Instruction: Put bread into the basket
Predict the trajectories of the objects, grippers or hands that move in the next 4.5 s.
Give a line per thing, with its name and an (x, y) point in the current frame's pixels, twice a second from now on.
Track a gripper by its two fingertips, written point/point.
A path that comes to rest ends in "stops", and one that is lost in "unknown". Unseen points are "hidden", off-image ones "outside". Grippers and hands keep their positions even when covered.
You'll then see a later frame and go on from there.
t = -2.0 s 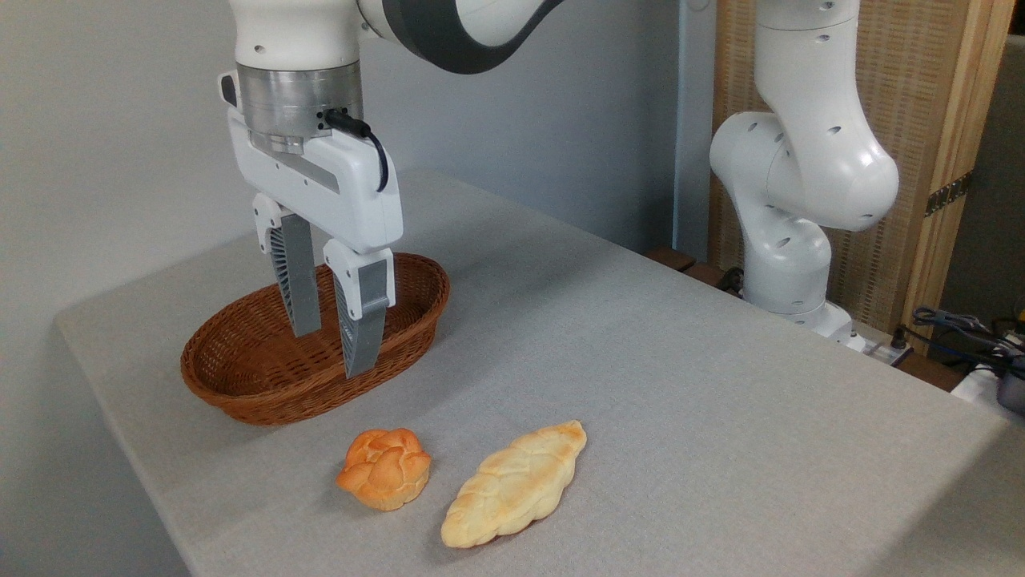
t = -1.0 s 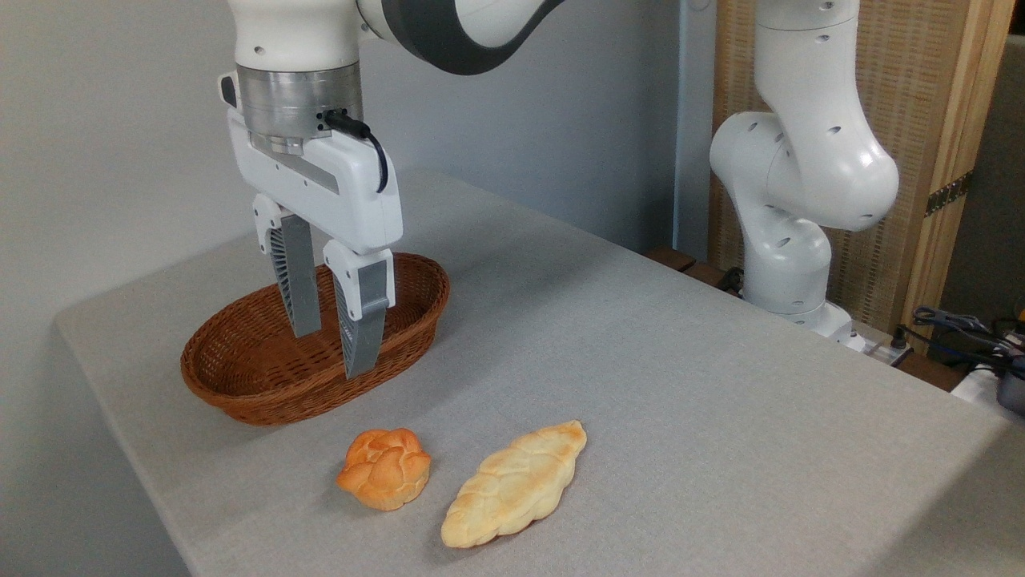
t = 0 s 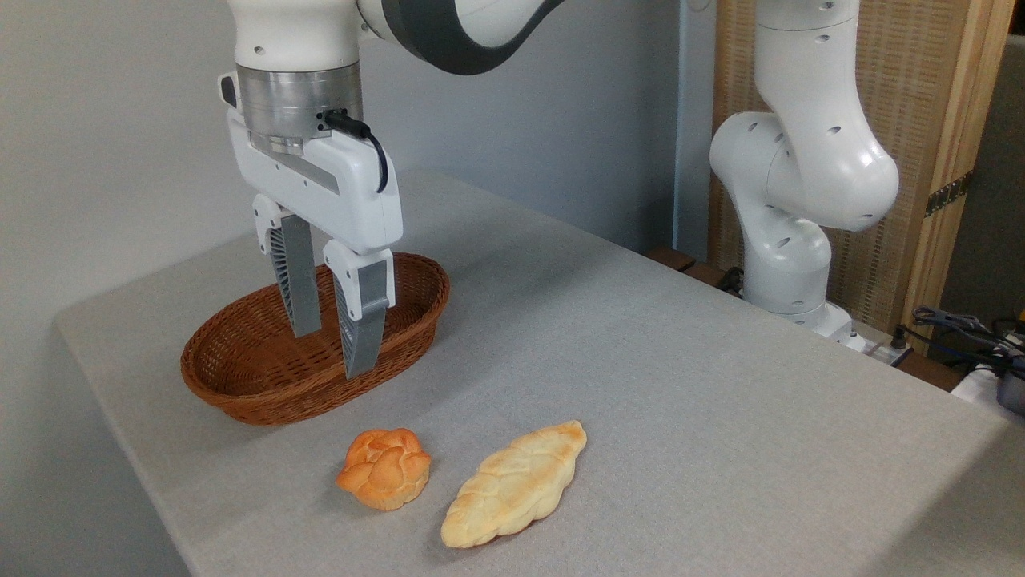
round orange bread roll: (384, 468) (384, 468) (384, 468) (384, 468) (384, 468) (384, 468) (384, 468) (341, 424) (287, 369) (243, 325)
robot gripper: (307, 332)/(360, 373) (307, 332)/(360, 373) (319, 335)/(372, 375) (339, 380)/(384, 424) (359, 425)/(397, 473) (365, 436)/(397, 478) (370, 448)/(397, 483) (329, 407)/(355, 441) (275, 354)/(302, 386) (232, 311)/(259, 343)

